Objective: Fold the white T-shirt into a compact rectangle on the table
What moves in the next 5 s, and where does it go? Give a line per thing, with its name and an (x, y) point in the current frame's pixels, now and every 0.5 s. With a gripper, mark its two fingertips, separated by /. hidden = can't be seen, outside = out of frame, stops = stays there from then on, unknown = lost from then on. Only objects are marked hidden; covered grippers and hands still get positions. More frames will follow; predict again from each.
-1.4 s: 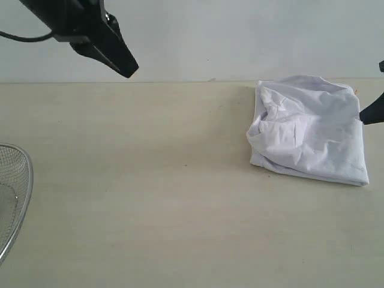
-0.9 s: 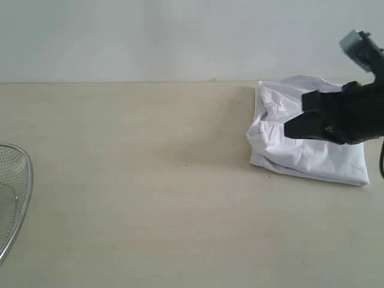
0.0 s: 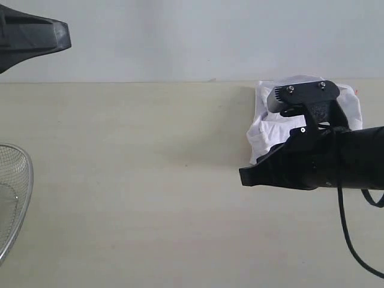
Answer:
robot's left gripper: (66, 35)/(69, 34) (61, 28)/(64, 27) outside outside outside outside stops
robot's right gripper: (258, 165)/(258, 165) (258, 165)/(258, 165) (260, 163)/(260, 163) (260, 163)/(260, 163) (260, 163)/(260, 163) (260, 163)/(260, 163) (260, 163)/(260, 163) (264, 142)/(264, 142) outside outside outside

